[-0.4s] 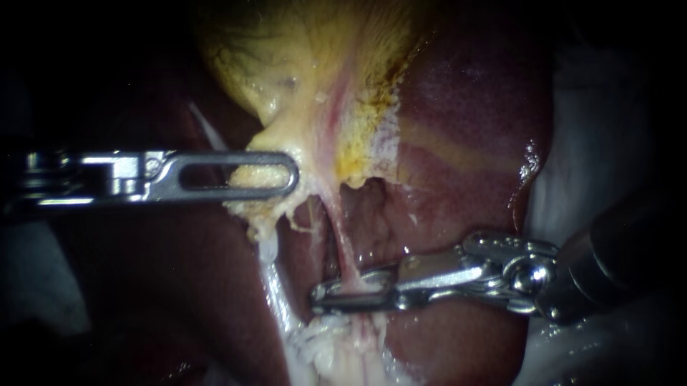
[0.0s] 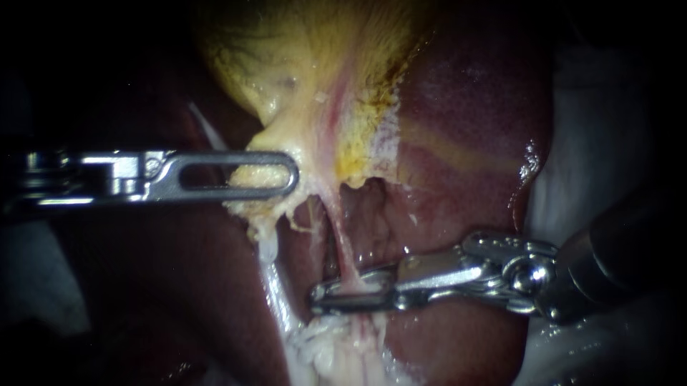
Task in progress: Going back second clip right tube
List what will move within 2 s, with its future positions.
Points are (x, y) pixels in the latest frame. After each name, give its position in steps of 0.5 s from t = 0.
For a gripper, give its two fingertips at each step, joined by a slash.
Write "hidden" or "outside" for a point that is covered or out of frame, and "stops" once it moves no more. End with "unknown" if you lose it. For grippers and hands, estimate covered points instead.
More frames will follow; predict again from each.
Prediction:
white surgical clip: (347, 302) (348, 305) (347, 303) (348, 305) (360, 296)
yellow gallbladder: (313, 86) (313, 86) (313, 86) (313, 86) (328, 84)
left gripper: (298, 177)/(295, 172) (298, 177)/(295, 172) (297, 177)/(294, 172) (301, 178)/(297, 173) (332, 174)/(328, 168)
right gripper: (311, 293)/(312, 309) (327, 256)/(323, 313) (369, 229)/(370, 297) (418, 176)/(421, 251) (415, 176)/(419, 250)

